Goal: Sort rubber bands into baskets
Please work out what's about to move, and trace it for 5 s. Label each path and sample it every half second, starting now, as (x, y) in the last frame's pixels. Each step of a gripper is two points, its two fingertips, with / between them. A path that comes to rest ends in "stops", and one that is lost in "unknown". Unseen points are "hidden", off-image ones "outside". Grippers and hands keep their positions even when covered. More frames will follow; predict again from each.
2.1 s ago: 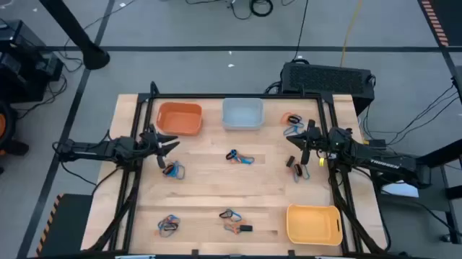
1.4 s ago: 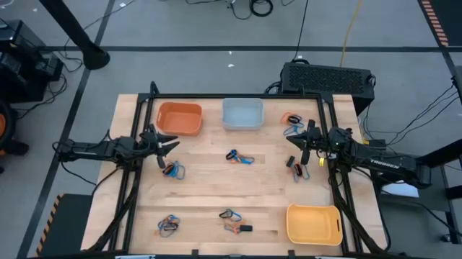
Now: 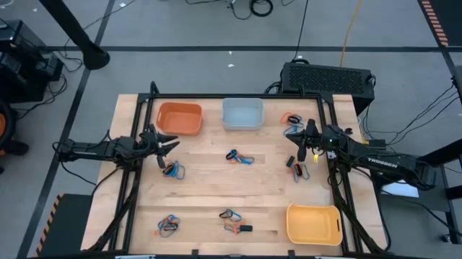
robot's left gripper: (178, 137)/(180, 143) (178, 137)/(180, 143) (178, 137)/(180, 143) (177, 135)/(179, 139) (172, 129)/(173, 134) (176, 124)/(178, 130) (191, 131)/(192, 138) (196, 140)/(197, 147) (196, 135)/(197, 141) stops
robot's right gripper: (286, 136)/(286, 136) (286, 136)/(286, 136) (286, 136)/(286, 136) (285, 134)/(285, 134) (284, 138)/(284, 138) (276, 143)/(276, 143) (249, 166)/(249, 166) (243, 160)/(243, 160) (245, 164)/(246, 155) (245, 166)/(247, 157) (247, 166)/(249, 159)

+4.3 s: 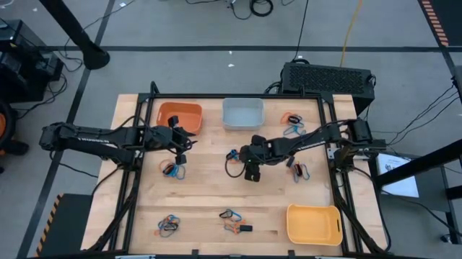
blue rubber band: hidden hidden (243, 160) (241, 157) (238, 153) hidden hidden hidden hidden hidden (245, 118)
robot's left gripper: (196, 135)/(197, 141) (196, 135)/(197, 141) (196, 135)/(197, 141) (196, 135)/(197, 141) (196, 135)/(197, 141) (184, 114)/(187, 120) (181, 107)/(185, 111) (182, 105)/(186, 109) (182, 105)/(186, 109) (191, 120)/(193, 126) (193, 132)/(193, 138)
robot's right gripper: (245, 165)/(247, 156) (246, 166)/(249, 158) (245, 163)/(246, 159) (244, 158)/(244, 158) (239, 148)/(239, 148) (243, 114)/(243, 114) (246, 105)/(246, 105) (243, 108)/(245, 107) (241, 112)/(245, 107) (229, 161)/(230, 155) (245, 209)/(240, 202)

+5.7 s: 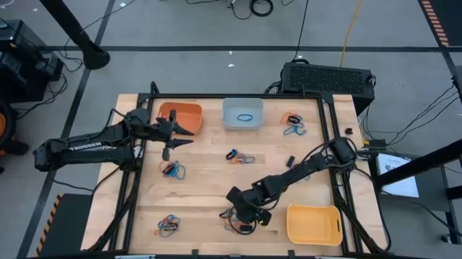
blue rubber band: (234, 215) (234, 215) (234, 215) (236, 212) (237, 195) hidden hidden (240, 114) (239, 117) hidden (239, 117)
black rubber band: (226, 214) (226, 214) (226, 214) (225, 213) (219, 207) stops
robot's left gripper: (194, 135)/(193, 141) (196, 136)/(195, 142) (196, 136)/(195, 142) (196, 135)/(196, 142) (196, 135)/(196, 141) (193, 121)/(195, 127) (188, 116)/(190, 122) (185, 112)/(188, 118) (179, 108)/(182, 113) (171, 114)/(175, 118) (171, 114)/(175, 119)
robot's right gripper: (243, 218)/(237, 213) (242, 220)/(236, 215) (240, 220)/(239, 219) (238, 210)/(238, 210) (240, 193)/(240, 193) (234, 150)/(234, 150) (240, 109)/(240, 109) (243, 106)/(243, 105) (241, 108)/(243, 103) (211, 133)/(211, 126) (188, 169)/(186, 161)

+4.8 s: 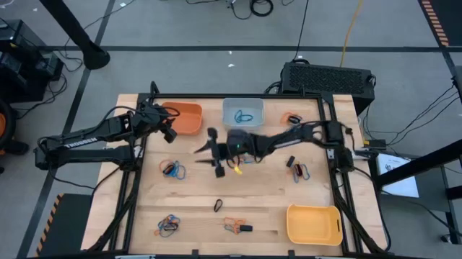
blue rubber band: (174, 169) (174, 169) (174, 169) (174, 169) (175, 168) (179, 165) (199, 148) (218, 131) (238, 114) (239, 116) (240, 118)
robot's left gripper: (171, 115)/(175, 119) (171, 111)/(175, 115) (186, 112)/(189, 117) (185, 115)/(187, 120) (187, 117)/(188, 122) (186, 114)/(188, 119) (190, 120)/(193, 124) (197, 125)/(199, 129) (204, 128)/(205, 132) stops
robot's right gripper: (195, 160)/(194, 152) (180, 176)/(178, 169) (179, 185)/(178, 179) (180, 182)/(179, 176) (181, 177)/(181, 176) (187, 171)/(187, 171) (213, 155)/(213, 155) (236, 123)/(236, 123) (242, 117)/(242, 116) (245, 117)/(247, 114) (270, 110)/(272, 107)

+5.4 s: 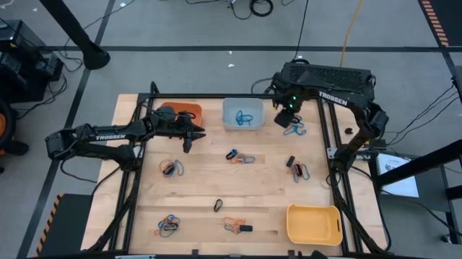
robot's left gripper: (205, 131)/(205, 135) (205, 131)/(205, 135) (204, 131)/(205, 135) (204, 131)/(205, 135) (204, 131)/(205, 135) (196, 126)/(198, 131) (183, 112)/(186, 117) (183, 111)/(186, 116) (188, 122)/(190, 126) (185, 135)/(187, 139) (174, 132)/(177, 136)
robot's right gripper: (287, 118)/(289, 115) (294, 132)/(296, 129) (299, 136)/(301, 133) (303, 131)/(303, 131) (308, 117)/(308, 117) (258, 110)/(258, 110) (247, 112)/(247, 111) (245, 115)/(247, 111) (229, 143)/(230, 138) (198, 180)/(196, 173) (181, 204)/(179, 198)

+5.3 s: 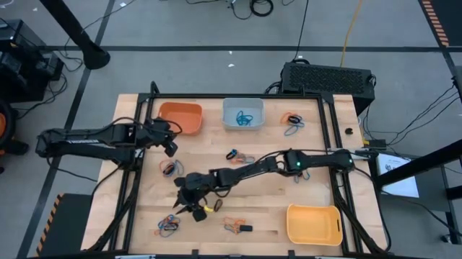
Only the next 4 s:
blue rubber band: (167, 222) (167, 222) (167, 222) (167, 222) (165, 219) (161, 212) stops
robot's left gripper: (173, 132)/(176, 136) (173, 138)/(177, 141) (174, 139)/(177, 143) (174, 139)/(177, 143) (174, 139)/(177, 143) (174, 139)/(177, 143) (174, 139)/(177, 143) (185, 142)/(187, 147) (182, 127)/(185, 131)
robot's right gripper: (176, 214)/(173, 209) (173, 219)/(171, 213) (174, 217)/(173, 212) (175, 221)/(174, 216) (176, 217)/(176, 217) (167, 208)/(167, 208) (181, 192)/(181, 192) (217, 149)/(217, 149) (235, 110)/(235, 110)

